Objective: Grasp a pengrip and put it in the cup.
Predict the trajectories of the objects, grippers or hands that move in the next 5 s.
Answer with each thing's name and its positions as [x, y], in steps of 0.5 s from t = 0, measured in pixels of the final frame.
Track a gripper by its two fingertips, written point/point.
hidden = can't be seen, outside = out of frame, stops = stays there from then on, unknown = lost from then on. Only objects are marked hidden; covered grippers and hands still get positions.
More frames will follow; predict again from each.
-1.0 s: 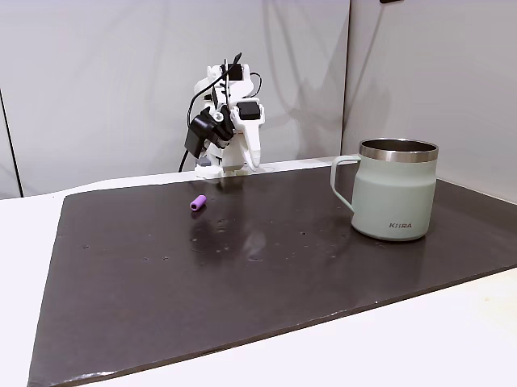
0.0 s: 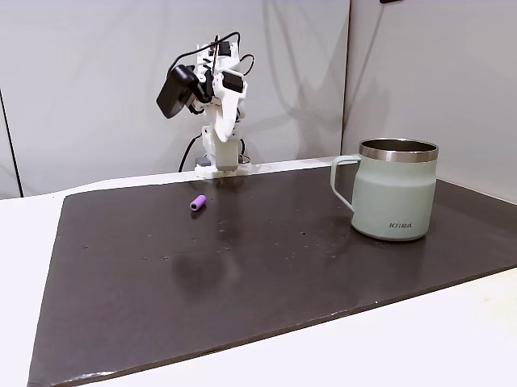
purple pen grip: [198, 203] [198, 203] [198, 203] [198, 203] [198, 203] [198, 203] [197, 193] [198, 177] [253, 157] [308, 137] [349, 110]
white robot gripper: [220, 141]/[224, 141] [197, 129]/[202, 129] [172, 139]/[177, 137] [165, 169]/[186, 169] [184, 193]/[213, 197] [190, 203]/[216, 206] [189, 194]/[208, 197] [194, 178]/[206, 181] [249, 157]/[260, 160] [303, 137]/[314, 139] [343, 111]/[355, 111]

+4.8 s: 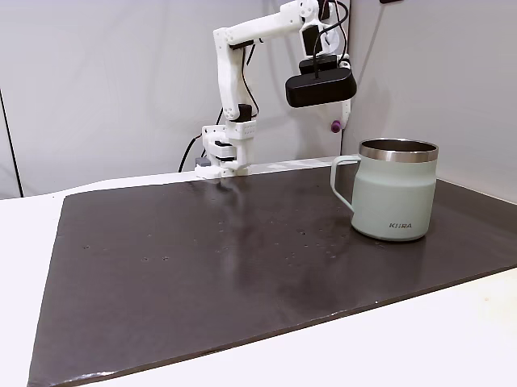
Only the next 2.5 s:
purple pen grip: [337, 126] [363, 92] [374, 96] [385, 98] [391, 98] hidden
white robot gripper: [332, 126]/[343, 128] [356, 94]/[370, 92] [367, 98]/[381, 95] [378, 101]/[392, 97] [386, 105]/[414, 85] [389, 111]/[437, 67]

